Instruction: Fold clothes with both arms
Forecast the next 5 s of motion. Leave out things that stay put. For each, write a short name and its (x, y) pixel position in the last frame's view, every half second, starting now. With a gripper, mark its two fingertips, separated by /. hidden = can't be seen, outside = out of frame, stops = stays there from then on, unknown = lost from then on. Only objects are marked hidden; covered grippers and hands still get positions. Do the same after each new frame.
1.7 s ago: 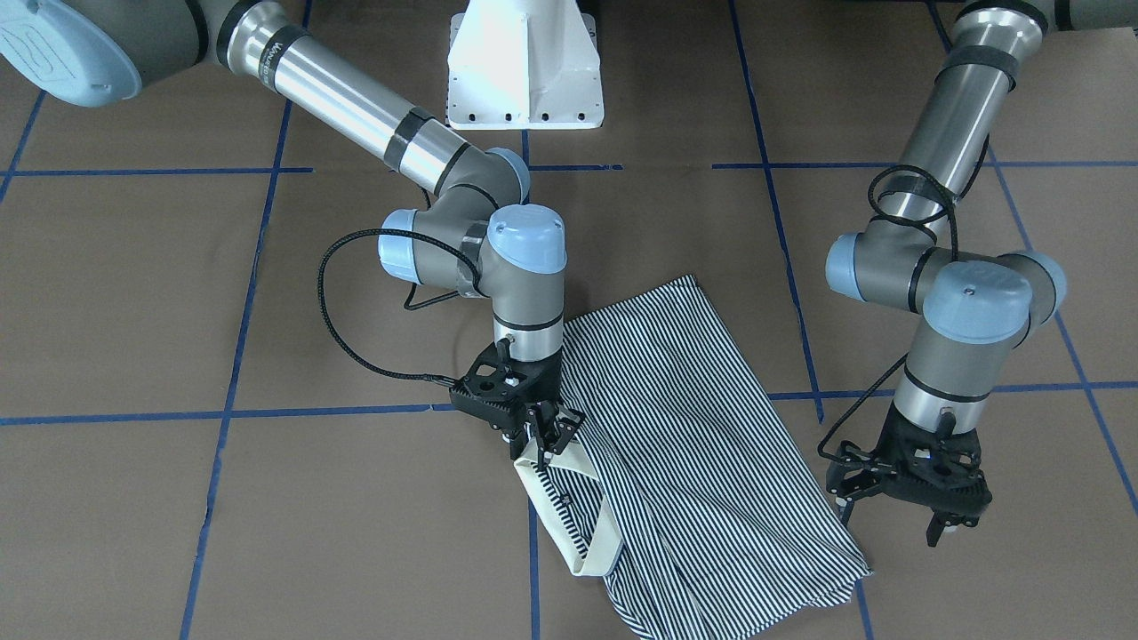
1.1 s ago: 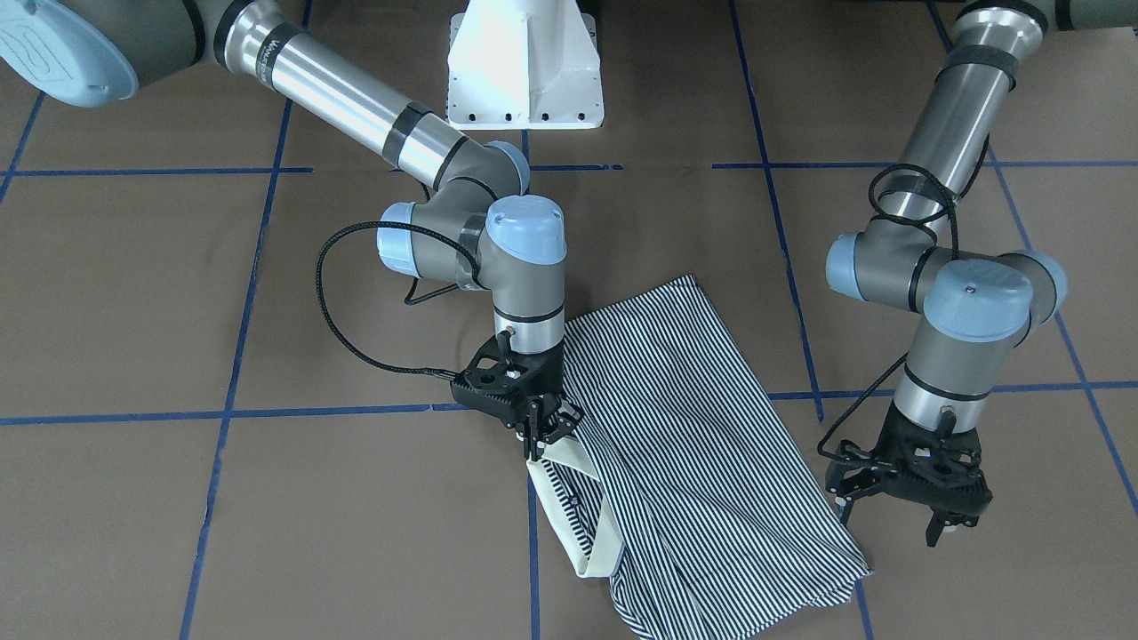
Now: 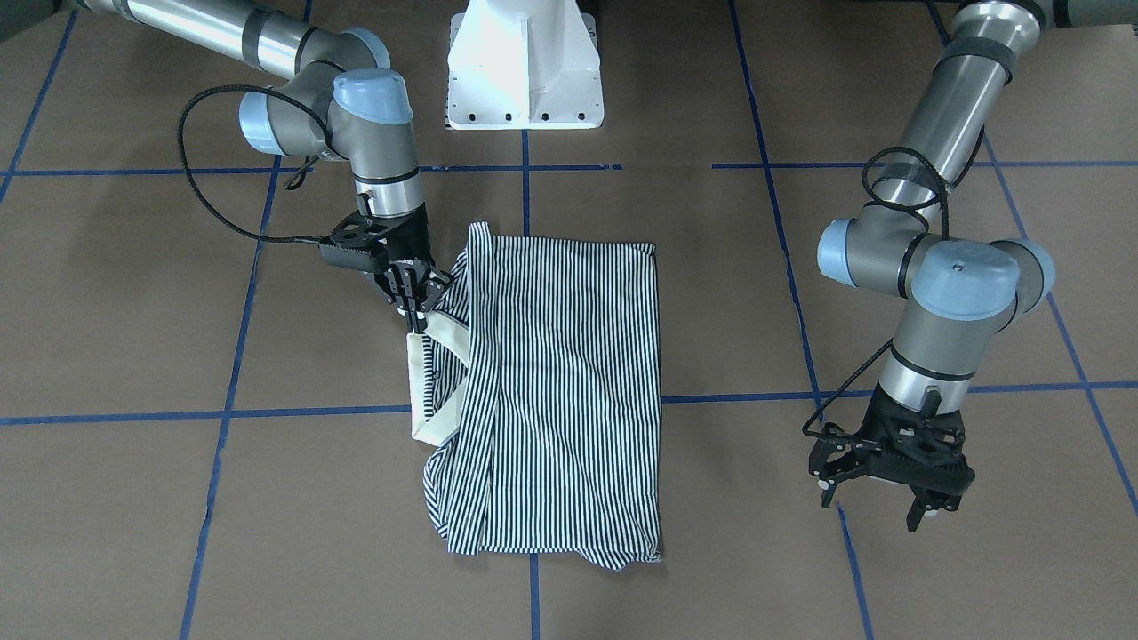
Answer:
striped shirt with white collar: (544, 396) (533, 390) (528, 388) stops
robot's left gripper: (907, 527)/(828, 504) (902, 519)/(824, 497) (899, 517)/(821, 495) (889, 513)/(813, 492) (888, 511)/(812, 490) (886, 501)/(812, 480) (883, 499)/(810, 478) (879, 498)/(806, 476) (868, 493)/(796, 472) (862, 490)/(790, 469) (858, 489)/(787, 467)
robot's right gripper: (421, 333)/(418, 332) (408, 326)/(398, 324) (424, 305)/(380, 305) (466, 246)/(405, 252) (486, 215)/(447, 223) (476, 219)/(459, 223) (474, 219)/(458, 224) (468, 223)/(464, 224) (437, 230)/(437, 230) (416, 220)/(416, 220) (433, 204)/(414, 206)

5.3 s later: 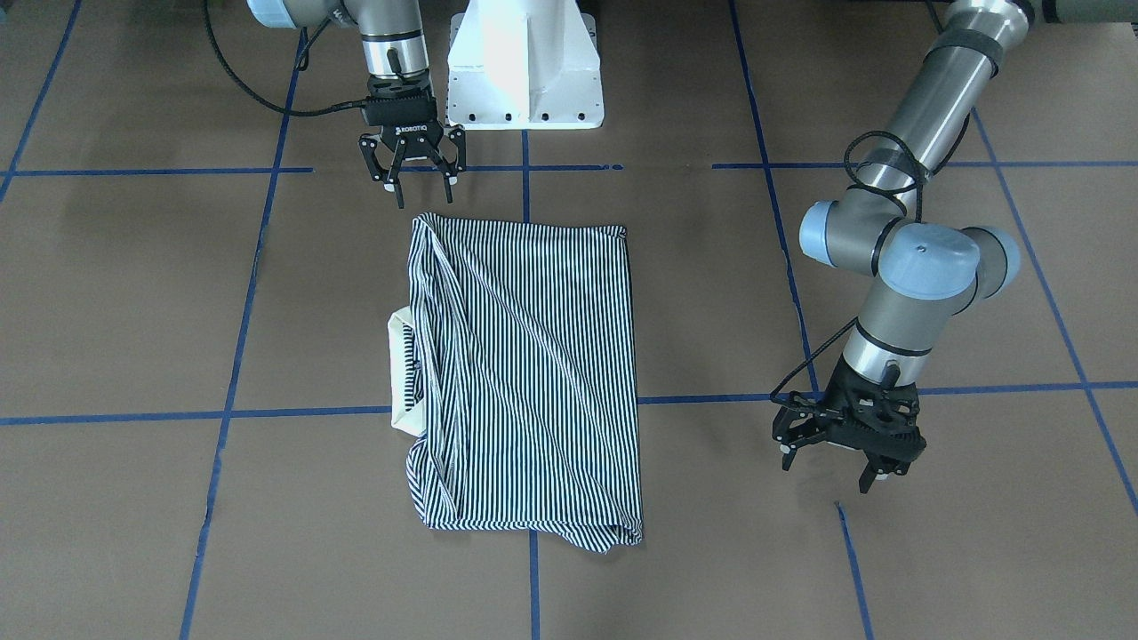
robot's left gripper: (858, 489)/(787, 467) (857, 484)/(787, 464) (855, 482)/(785, 461) (854, 481)/(784, 461) (854, 480)/(784, 460) (853, 479)/(784, 459) (853, 479)/(783, 458) (853, 479)/(783, 458) (847, 475)/(778, 454) stops
robot's right gripper: (447, 206)/(409, 210) (455, 241)/(420, 246) (447, 248)/(429, 250) (445, 247)/(434, 249) (431, 251)/(431, 251) (413, 247)/(413, 247) (419, 238)/(419, 238) (437, 257)/(398, 260) (460, 297)/(395, 303) (448, 318)/(385, 326) (422, 336)/(358, 345)

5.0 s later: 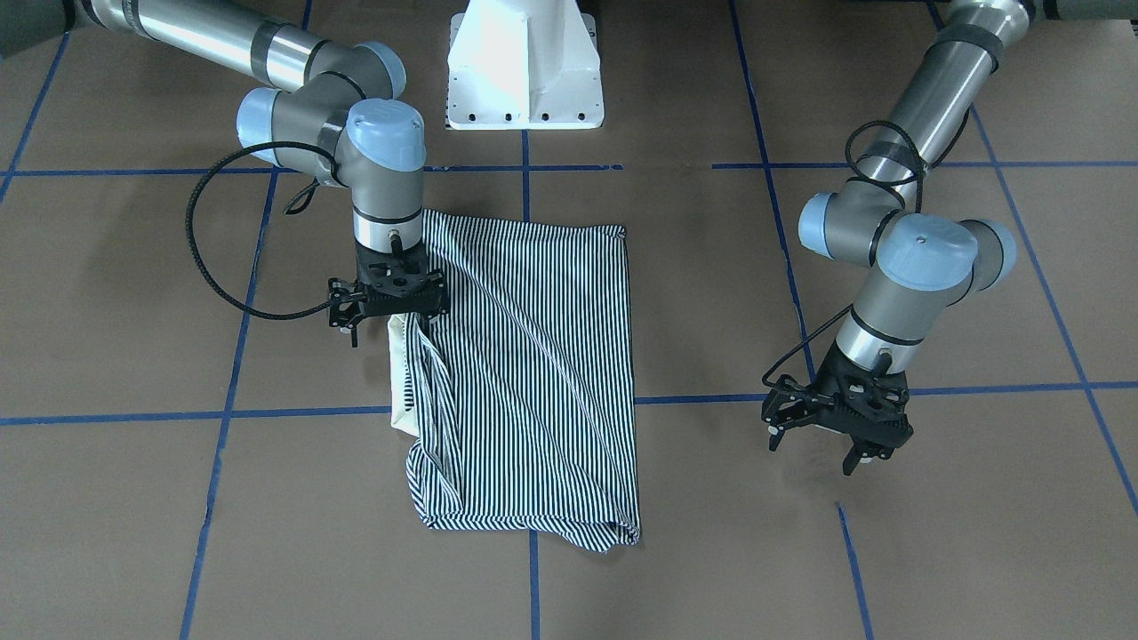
striped shirt with white collar: (521, 379) (521, 379) (521, 379) (521, 379) (521, 379) (505, 381) (486, 383) (468, 386) stops
robot's left gripper: (842, 471)/(774, 448) (842, 471)/(774, 448) (841, 471)/(774, 448) (843, 470)/(775, 447) (845, 469)/(778, 447) (846, 469)/(779, 447) (846, 469)/(778, 447) (846, 469)/(778, 446) (826, 449)/(758, 426) (697, 333)/(636, 313) (606, 259)/(556, 251)
robot's right gripper: (423, 336)/(359, 344) (366, 355)/(298, 363) (395, 357)/(326, 364) (456, 369)/(388, 374) (447, 373)/(382, 379) (426, 381)/(360, 388) (358, 404)/(288, 412) (356, 401)/(282, 412) (375, 392)/(304, 405) (353, 322)/(293, 332) (346, 268)/(295, 274)

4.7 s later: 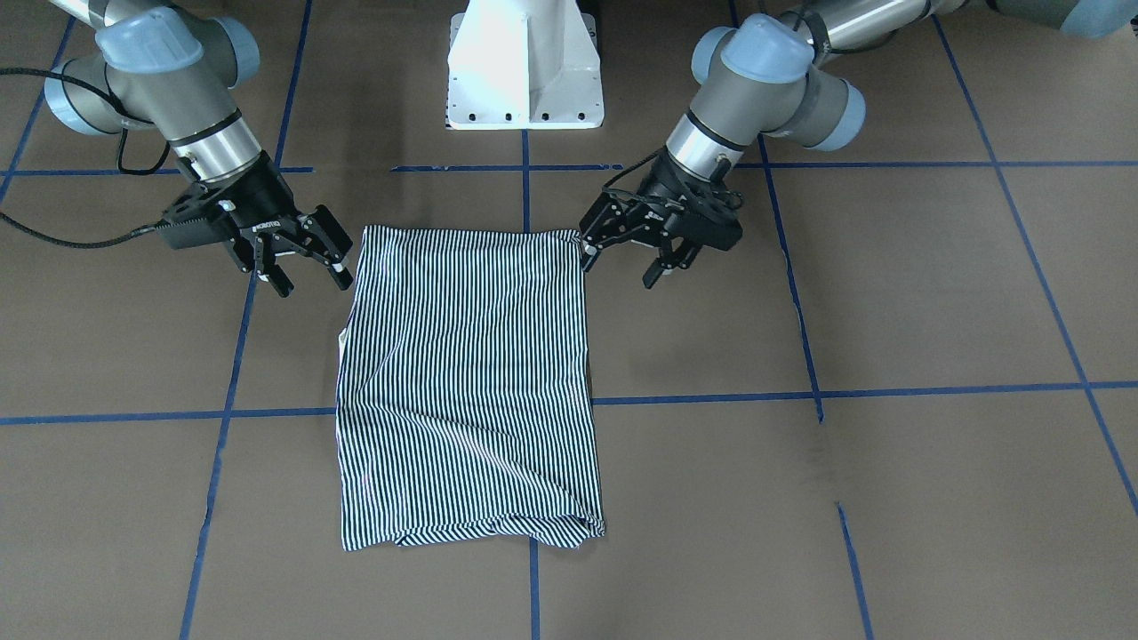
robot's left gripper: (643, 287)/(586, 271) (593, 256)/(557, 253) (593, 253)/(559, 252) (588, 247)/(555, 246) (586, 246)/(552, 245) (584, 243)/(551, 242) (580, 238)/(549, 237) (570, 239)/(557, 239) (564, 238)/(563, 238) stops
robot's right gripper: (347, 289)/(292, 296) (347, 265)/(296, 271) (349, 264)/(298, 270) (350, 264)/(299, 270) (351, 264)/(300, 270) (350, 264)/(299, 270) (349, 264)/(298, 270) (349, 264)/(298, 270) (356, 261)/(306, 266) (410, 240)/(363, 233) (434, 244)/(397, 229)

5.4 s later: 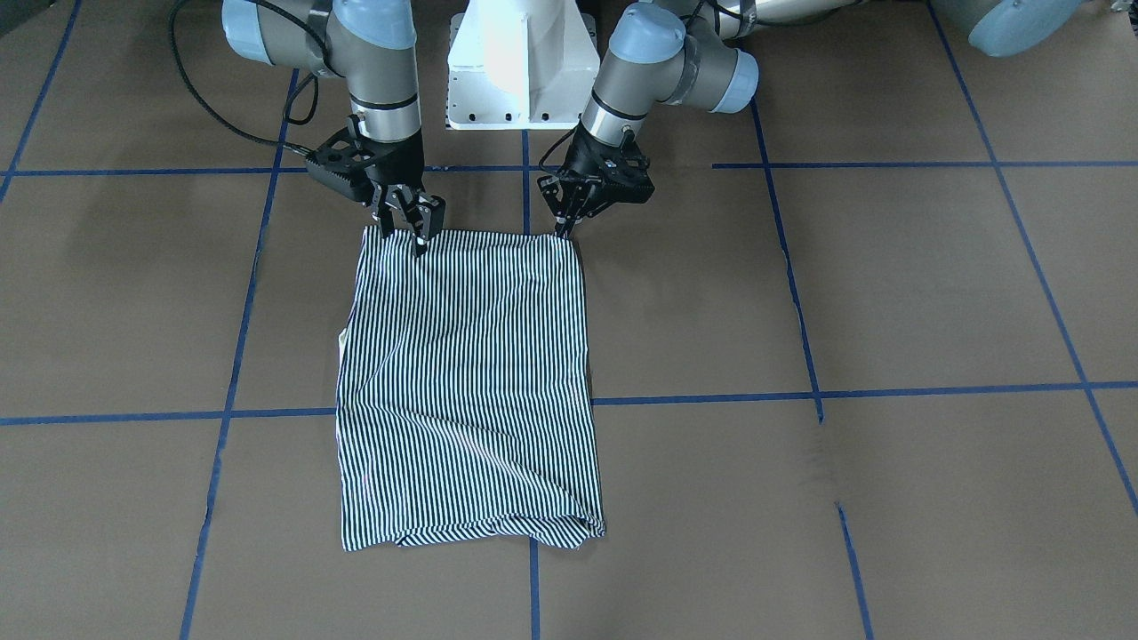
striped shirt with white collar: (468, 386) (468, 386) (468, 386) (468, 386) (468, 386) (468, 386) (482, 349) (494, 322) (503, 308) (512, 294) (516, 289)
robot's left gripper: (560, 235)/(559, 235) (560, 235)/(559, 235) (561, 235)/(559, 235) (561, 235)/(560, 235) (561, 235)/(560, 235) (560, 234)/(559, 233) (564, 189)/(563, 188) (599, 80)/(598, 79) (603, 125)/(602, 125) (619, 192)/(617, 192) (615, 257)/(614, 257)
robot's right gripper: (420, 254)/(390, 237) (413, 265)/(383, 247) (416, 262)/(386, 244) (415, 262)/(385, 244) (413, 261)/(392, 248) (407, 257)/(404, 255) (427, 229)/(424, 228) (441, 119)/(438, 118) (444, 135)/(442, 134) (451, 213)/(448, 212) (463, 299)/(460, 298)

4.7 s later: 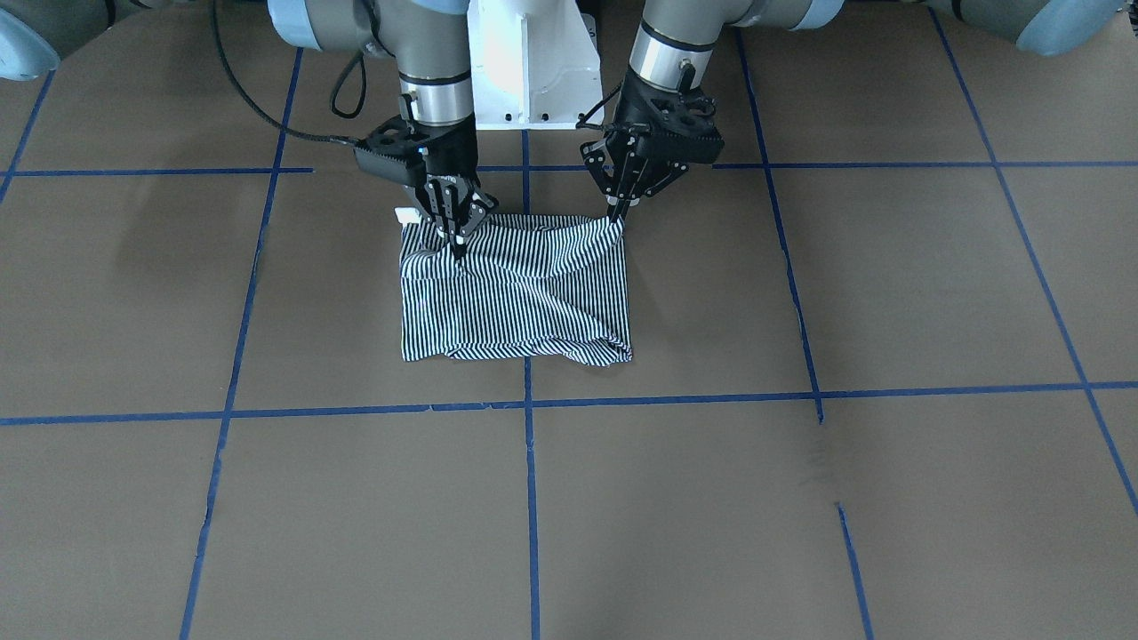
robot's left gripper: (615, 219)/(614, 219) (618, 281)/(617, 281) (618, 300)/(616, 300) (658, 314)/(616, 307) (695, 322)/(630, 306) (697, 322)/(631, 307) (698, 322)/(632, 307) (700, 323)/(634, 308) (684, 322)/(621, 311) (637, 302)/(578, 291) (621, 314)/(563, 305)
robot's right gripper: (459, 254)/(456, 253) (464, 316)/(462, 315) (467, 326)/(457, 323) (497, 315)/(447, 304) (526, 276)/(464, 275) (519, 281)/(459, 284) (514, 325)/(453, 326) (477, 415)/(409, 407) (437, 454)/(361, 448) (417, 417)/(341, 418) (412, 411)/(337, 412)

